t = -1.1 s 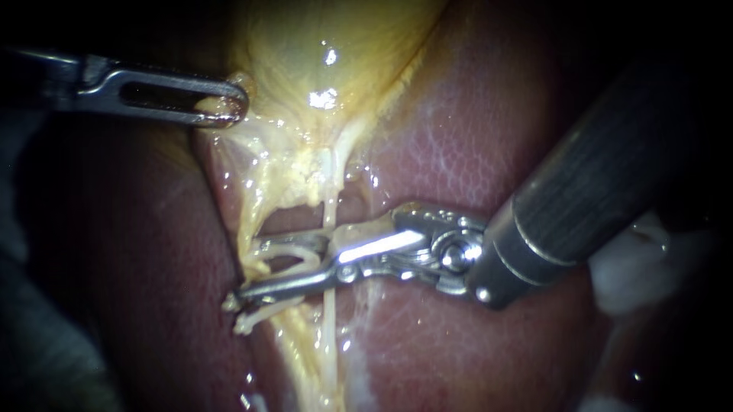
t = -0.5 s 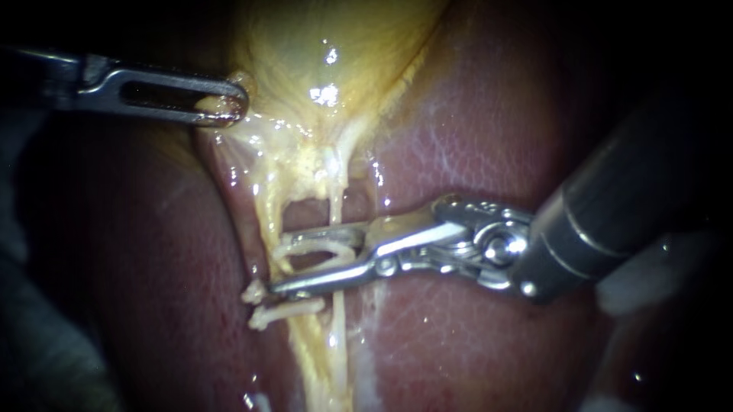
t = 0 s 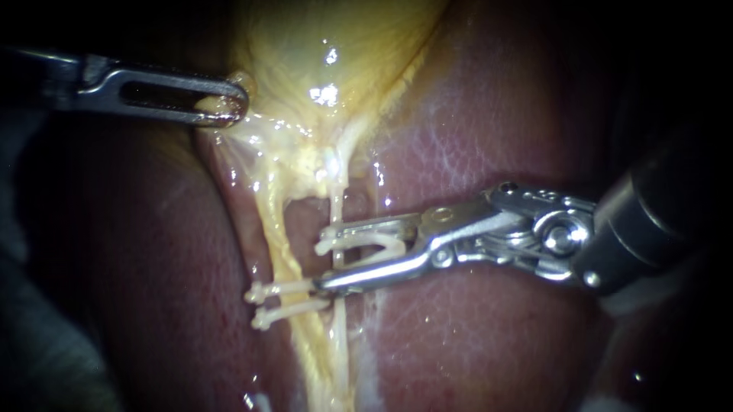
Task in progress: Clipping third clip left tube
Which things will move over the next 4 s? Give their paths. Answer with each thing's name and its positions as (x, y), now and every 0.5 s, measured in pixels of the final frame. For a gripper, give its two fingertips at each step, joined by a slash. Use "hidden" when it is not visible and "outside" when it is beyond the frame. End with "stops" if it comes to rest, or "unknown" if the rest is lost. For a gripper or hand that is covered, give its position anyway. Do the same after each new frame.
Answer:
white surgical clip: (360, 257) (362, 261) (360, 254) (329, 259) (298, 265) (273, 264) (272, 244) (274, 234) (274, 231)
right gripper (clip applier): (323, 235)/(316, 284) (324, 238)/(320, 288) (324, 233)/(323, 279) (289, 239)/(291, 285) (255, 245)/(260, 291) (226, 244)/(234, 291) (224, 223)/(230, 270) (227, 219)/(231, 254) (226, 227)/(228, 239)

